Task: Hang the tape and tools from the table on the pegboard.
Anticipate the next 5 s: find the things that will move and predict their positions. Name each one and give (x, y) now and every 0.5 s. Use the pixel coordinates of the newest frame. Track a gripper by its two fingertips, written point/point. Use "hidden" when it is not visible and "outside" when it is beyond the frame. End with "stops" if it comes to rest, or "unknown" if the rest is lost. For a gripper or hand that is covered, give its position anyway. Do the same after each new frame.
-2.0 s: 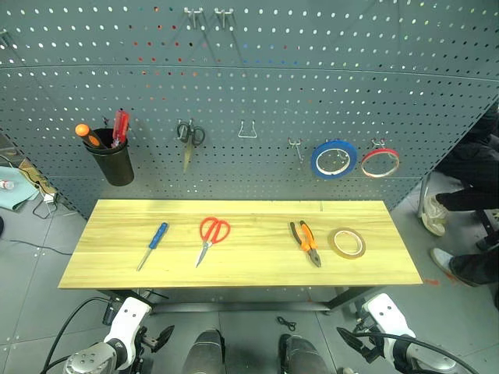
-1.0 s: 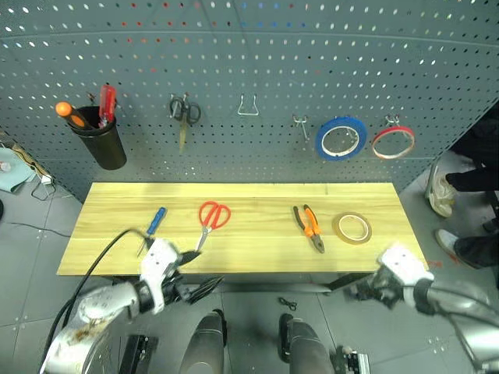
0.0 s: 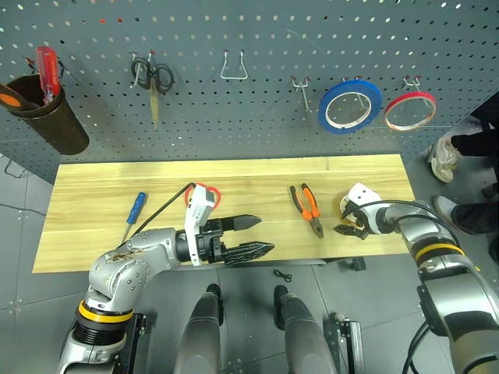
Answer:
yellow tape roll: (359, 209) (352, 207) (318, 120) (319, 112) (320, 115) (314, 109) (311, 108) (311, 108) (320, 110) stops
orange and black pliers: (308, 210) (309, 210) (313, 211) (316, 212) (318, 213) (316, 210) (315, 209) (303, 207) (261, 2) (254, 24) (267, 42)
red-handled scissors: (200, 206) (200, 206) (205, 206) (208, 206) (211, 206) (207, 204) (206, 204) (206, 204) (212, 202) stops
blue-handled screwdriver: (133, 217) (135, 216) hidden hidden hidden hidden (138, 213) (139, 212) (146, 208) stops
left gripper: (274, 245)/(262, 220) (274, 243)/(260, 216) (237, 159)/(221, 151) (228, 139)/(212, 135) (232, 153)/(216, 146) (232, 236)/(216, 213) (240, 235)/(224, 209) (235, 222)/(218, 200) (193, 111)/(181, 108) (201, 93)/(190, 95) (202, 112)/(186, 111)
right gripper: (334, 228)/(348, 207) (339, 219)/(344, 212) (295, 149)/(302, 141) (296, 140)/(304, 133) (289, 179)/(317, 147) (309, 214)/(323, 194) (306, 213)/(316, 196) (297, 216)/(306, 204) (238, 8)/(253, 5) (236, 31)/(255, 29) (240, 63)/(278, 44)

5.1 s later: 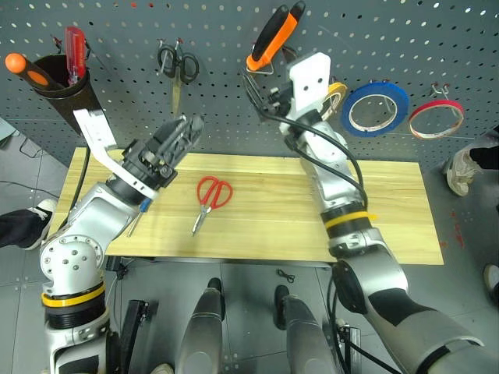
yellow tape roll: (323, 109) (317, 107) (310, 104) (308, 103) (306, 104) (309, 108) (310, 111) (309, 111) (308, 111) (306, 110) (303, 108)
orange and black pliers: (271, 45) (264, 44) (256, 41) (252, 40) (250, 41) (257, 45) (260, 50) (258, 51) (257, 51) (254, 49) (249, 47)
red-handled scissors: (211, 203) (209, 202) (203, 202) (205, 198) (201, 170) (168, 109) (159, 98) (166, 97) (168, 92) (164, 90) (159, 88)
blue-handled screwdriver: (143, 210) hidden (136, 210) (135, 211) (133, 212) hidden hidden hidden hidden (140, 212) (142, 210)
left gripper: (202, 118)/(185, 116) (205, 206)/(172, 199) (210, 217)/(182, 207) (199, 210)/(193, 208) (194, 192)/(187, 190) (166, 146)/(157, 145) (167, 136)/(151, 132) (184, 156)/(138, 153) (167, 192)/(130, 188) (155, 199)/(132, 196) (149, 198)/(140, 196)
right gripper: (242, 70)/(283, 47) (253, 188)/(273, 157) (257, 214)/(267, 183) (258, 213)/(271, 181) (256, 178)/(273, 139) (246, 84)/(271, 38) (237, 78)/(265, 38) (234, 112)/(261, 74) (220, 185)/(240, 151) (216, 205)/(232, 171) (225, 198)/(244, 165)

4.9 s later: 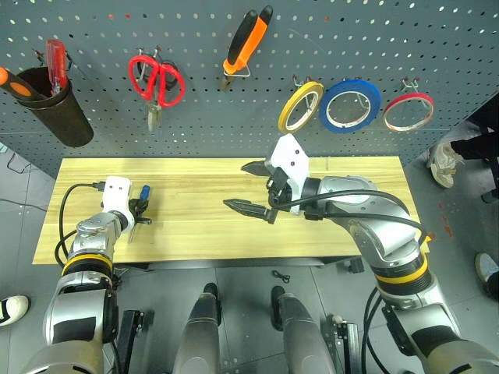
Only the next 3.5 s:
yellow tape roll: (301, 108) (313, 110) (322, 116) (324, 118) (324, 118) (323, 118) (322, 118) (306, 120)
orange and black pliers: (246, 47) (263, 48) (277, 55) (278, 56) (278, 57) (278, 57) (276, 57) (257, 64)
red-handled scissors: (156, 89) (171, 87) (189, 88) (193, 88) (192, 88) (189, 88) (188, 88) (175, 97)
blue-handled screwdriver: (140, 212) (150, 201) (80, 35) hidden hidden hidden hidden (58, 95)
left gripper: (147, 200)/(138, 198) (157, 187)/(146, 187) (92, 19)/(78, 17) (51, 0)/(39, 0) (33, 0)/(20, 0) (58, 0)/(4, 0) (68, 0)/(10, 0) (213, 136)/(177, 114)
right gripper: (223, 201)/(241, 168) (235, 185)/(254, 150) (226, 75)/(251, 45) (218, 42)/(249, 20) (217, 41)/(250, 19) (220, 39)/(254, 16) (222, 40)/(257, 15) (264, 135)/(293, 108)

